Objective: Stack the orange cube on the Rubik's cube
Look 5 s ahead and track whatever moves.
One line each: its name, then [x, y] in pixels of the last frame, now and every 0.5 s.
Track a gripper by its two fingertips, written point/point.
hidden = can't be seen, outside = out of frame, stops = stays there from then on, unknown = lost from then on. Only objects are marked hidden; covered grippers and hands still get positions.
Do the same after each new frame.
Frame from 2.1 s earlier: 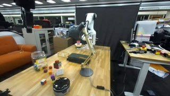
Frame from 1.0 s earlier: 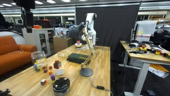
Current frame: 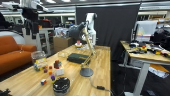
gripper: [34, 39]/[29, 35] [34, 38]/[29, 34] [36, 41]/[31, 37] [41, 49]/[39, 46] [42, 49]/[39, 45] [40, 52]/[37, 49] [40, 56]/[37, 53] [40, 57]/[38, 54] [43, 62]/[41, 59] [43, 63]/[42, 60] [43, 64]/[43, 61]

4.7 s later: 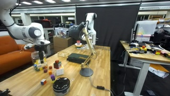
orange cube: [50, 73] [50, 73] [50, 73] [50, 73] [50, 73] [50, 73] [50, 73] [50, 73] [50, 72] [50, 71] [47, 67]
gripper: [43, 63]/[42, 60] [45, 66]/[45, 63] [47, 69]/[47, 65] [47, 69]/[47, 65] [48, 69]/[48, 65] [49, 72]/[50, 68] [51, 73]/[50, 68] [51, 74]/[50, 70] [52, 72]/[51, 71] [52, 72]/[51, 71] [48, 67]/[48, 66]

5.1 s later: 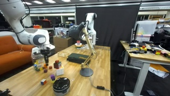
orange cube: [46, 65] [50, 57] [49, 57] [54, 56] [58, 56] [58, 56] [57, 57] [57, 58] stops
gripper: [48, 65]/[47, 64] [52, 57]/[52, 56] [51, 58]/[51, 57] [55, 56]/[55, 55] [60, 57]/[61, 55] [59, 56]/[60, 55] [59, 58]/[59, 56] [58, 59]/[59, 57] [58, 59]/[59, 58] stops

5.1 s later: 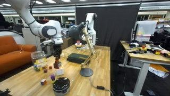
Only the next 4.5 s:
gripper: [58, 60]/[59, 59] [58, 60]/[59, 59] [58, 60]/[59, 59] [58, 60]/[59, 58] [58, 60]/[59, 58] [58, 60]/[59, 59] [57, 60]/[58, 59] [56, 61]/[59, 58] [55, 60]/[60, 56] [53, 57]/[56, 53]

